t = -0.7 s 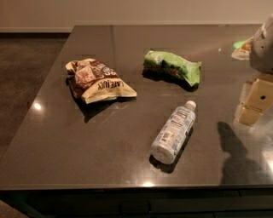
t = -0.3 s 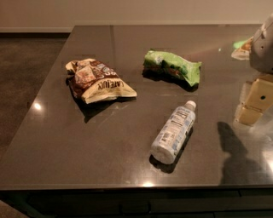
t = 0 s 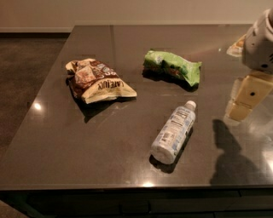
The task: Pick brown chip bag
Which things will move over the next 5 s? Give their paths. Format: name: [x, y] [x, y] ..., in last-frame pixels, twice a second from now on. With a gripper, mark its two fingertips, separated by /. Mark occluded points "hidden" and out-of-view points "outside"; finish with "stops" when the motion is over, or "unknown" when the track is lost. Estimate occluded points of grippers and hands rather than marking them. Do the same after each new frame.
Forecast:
brown chip bag: [97, 82] [97, 82] [97, 82] [97, 82] [97, 82] [97, 82] [97, 82] [97, 81] [96, 78] [98, 71] [100, 55]
robot gripper: [230, 123]/[227, 52] [204, 113]/[210, 48] [175, 109]/[185, 49] [145, 108]/[157, 53] [124, 108]/[135, 57] [110, 111]/[119, 63] [105, 111]/[112, 67] [102, 105]/[108, 71] [99, 92]/[103, 74] [96, 76]/[99, 69] [97, 55]/[100, 50]

